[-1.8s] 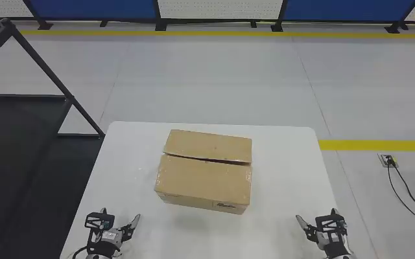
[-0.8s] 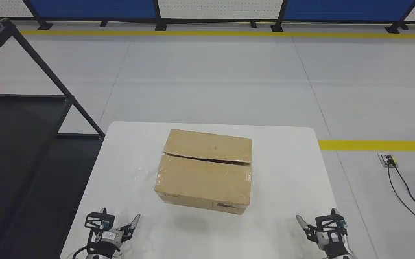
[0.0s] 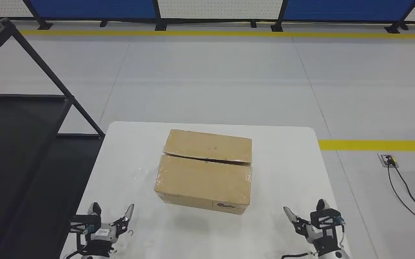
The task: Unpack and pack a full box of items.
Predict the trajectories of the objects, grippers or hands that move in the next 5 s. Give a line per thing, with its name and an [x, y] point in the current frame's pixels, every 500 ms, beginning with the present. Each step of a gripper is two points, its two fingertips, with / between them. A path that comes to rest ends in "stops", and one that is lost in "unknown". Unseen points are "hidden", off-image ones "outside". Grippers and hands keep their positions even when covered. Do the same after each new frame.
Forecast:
brown cardboard box: [205, 172] [205, 172] [205, 172] [205, 172] [205, 172] [204, 177] [205, 180] stops
robot's left gripper: [92, 205]/[135, 206] [74, 201]/[118, 200] [79, 194]/[120, 193] [79, 193]/[121, 194] [87, 193]/[127, 197] [102, 184]/[142, 190] [123, 176]/[162, 187] [123, 181]/[162, 193] [126, 196]/[161, 219] [131, 197]/[165, 219] [131, 197]/[165, 219]
robot's right gripper: [281, 210]/[321, 202] [265, 200]/[296, 182] [254, 201]/[277, 183] [246, 180]/[257, 169] [254, 204]/[250, 179] [251, 251]/[243, 209] [247, 248]/[245, 213] [245, 253]/[244, 216] [242, 252]/[241, 216] [248, 229]/[245, 202] [249, 176]/[244, 178]

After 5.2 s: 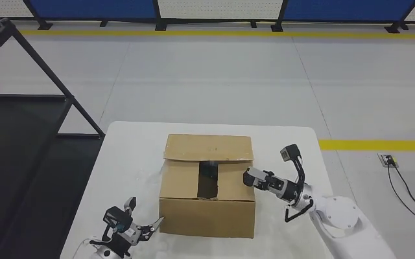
robot's left gripper: [131, 197]/[165, 219] [131, 197]/[165, 219] [131, 197]/[165, 219] [131, 197]/[165, 219] [131, 197]/[165, 219] [131, 197]/[165, 219] [111, 192]/[148, 211] [93, 196]/[133, 212] [96, 199]/[135, 215] [88, 203]/[127, 216] [89, 202]/[128, 214]
robot's right gripper: [250, 170]/[245, 174] [239, 153]/[239, 167] [239, 117]/[240, 135] [226, 98]/[241, 118] [217, 110]/[238, 127] [214, 101]/[228, 120] [205, 147]/[217, 160] [192, 152]/[203, 168] [177, 140]/[188, 158] [154, 138]/[168, 155] [158, 130]/[169, 151]

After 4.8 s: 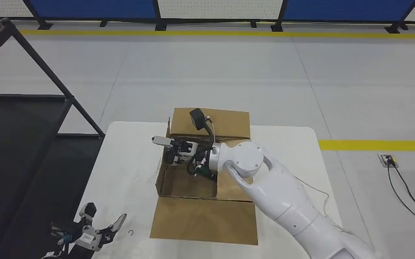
robot's left gripper: [87, 204]/[127, 216] [87, 204]/[127, 215] [84, 204]/[125, 215] [87, 192]/[130, 199] [91, 187]/[134, 188] [88, 189]/[130, 189] [82, 190]/[125, 190] [69, 188]/[114, 187] [88, 168]/[136, 181] [158, 161]/[202, 185] [156, 163]/[197, 176]
robot's right gripper: [154, 138]/[168, 155] [148, 126]/[160, 148] [130, 130]/[147, 150] [131, 133]/[148, 153] [135, 125]/[148, 144] [152, 113]/[158, 132] [165, 116]/[163, 132] [183, 132]/[176, 142] [236, 146]/[216, 151] [271, 179]/[243, 176] [276, 179]/[244, 173]

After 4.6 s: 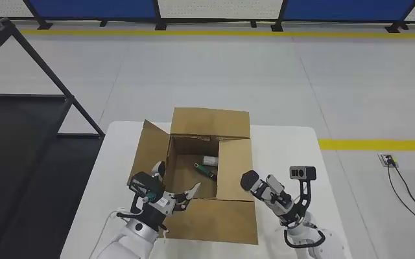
robot's left gripper: [159, 162]/[203, 185] [162, 160]/[202, 172] [193, 159]/[225, 165] [209, 167]/[235, 169] [218, 166]/[240, 164] [224, 158]/[248, 162] [243, 146]/[274, 150] [268, 151]/[303, 158] [265, 143]/[301, 150] [202, 130]/[243, 140] [185, 137]/[223, 146]
robot's right gripper: [271, 179]/[243, 176] [284, 181]/[249, 174] [314, 189]/[274, 179] [319, 187]/[278, 178] [316, 187]/[276, 179] [313, 189]/[272, 178] [315, 189]/[275, 179] [329, 201]/[290, 185] [295, 187]/[277, 182] [299, 179]/[283, 181] [291, 179]/[280, 179]

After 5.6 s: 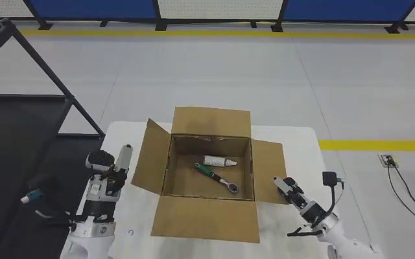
robot's left gripper: [100, 153]/[130, 147] [63, 175]/[83, 161] [46, 182]/[56, 166] [36, 193]/[41, 177] [49, 191]/[56, 173] [53, 193]/[55, 171] [54, 193]/[58, 171] [59, 193]/[61, 171] [63, 191]/[66, 169] stops
robot's right gripper: [275, 180]/[283, 182] [274, 180]/[282, 183] [219, 179]/[251, 164] [186, 175]/[224, 157] [184, 175]/[222, 155] [196, 180]/[225, 156] [198, 182]/[227, 160] [206, 187]/[228, 162] [211, 185]/[222, 172] [213, 185]/[223, 174] [215, 179]/[216, 177]

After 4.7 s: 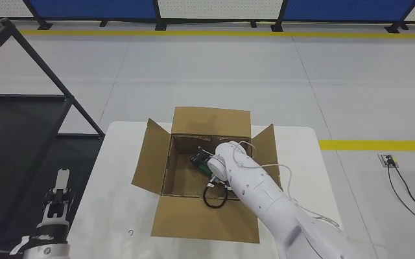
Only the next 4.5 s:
green-handled ratchet wrench: [217, 177] [214, 175] [214, 173] [218, 172] [232, 171] [285, 171] [310, 179] [303, 197] stops
robot's left gripper: [60, 192]/[64, 170] [63, 190]/[67, 168] [71, 186]/[77, 164] stops
robot's right gripper: [215, 183]/[220, 178] [211, 175]/[212, 173] [205, 170]/[207, 168] [214, 170]/[216, 167] [217, 164]/[220, 162] [284, 159]/[288, 159] [307, 187]/[311, 188] [301, 200]/[304, 200] [298, 201]/[303, 202] [289, 180]/[325, 185]

